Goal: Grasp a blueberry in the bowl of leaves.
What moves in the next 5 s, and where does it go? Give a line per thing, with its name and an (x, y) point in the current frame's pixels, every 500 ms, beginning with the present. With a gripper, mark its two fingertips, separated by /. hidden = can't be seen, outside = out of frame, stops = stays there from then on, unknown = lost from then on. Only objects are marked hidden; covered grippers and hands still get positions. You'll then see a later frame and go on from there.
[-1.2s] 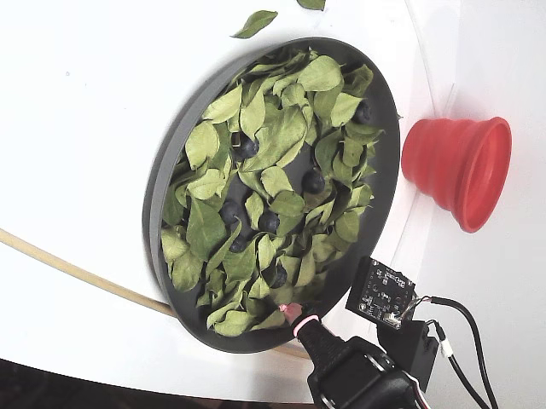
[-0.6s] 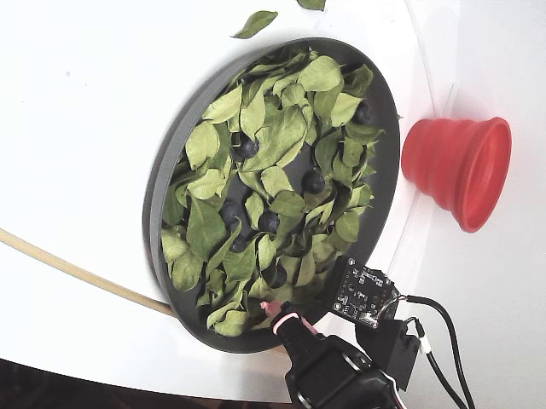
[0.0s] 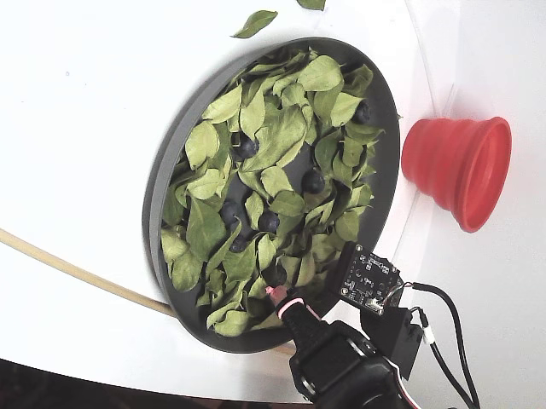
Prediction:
dark blueberry: (275, 275) (276, 274) (284, 270) (286, 265) (285, 266) (283, 269) (282, 270) (284, 267) (288, 262) hidden hidden
black gripper with pink fingertips: (269, 290)/(296, 298) (270, 278)/(297, 286) (267, 266)/(292, 276) (265, 258)/(292, 269) (270, 256)/(295, 268) (275, 256)/(299, 268) (279, 254)/(303, 267) (274, 252)/(299, 265) (267, 254)/(292, 266) (270, 253)/(294, 265) (273, 253)/(295, 264)

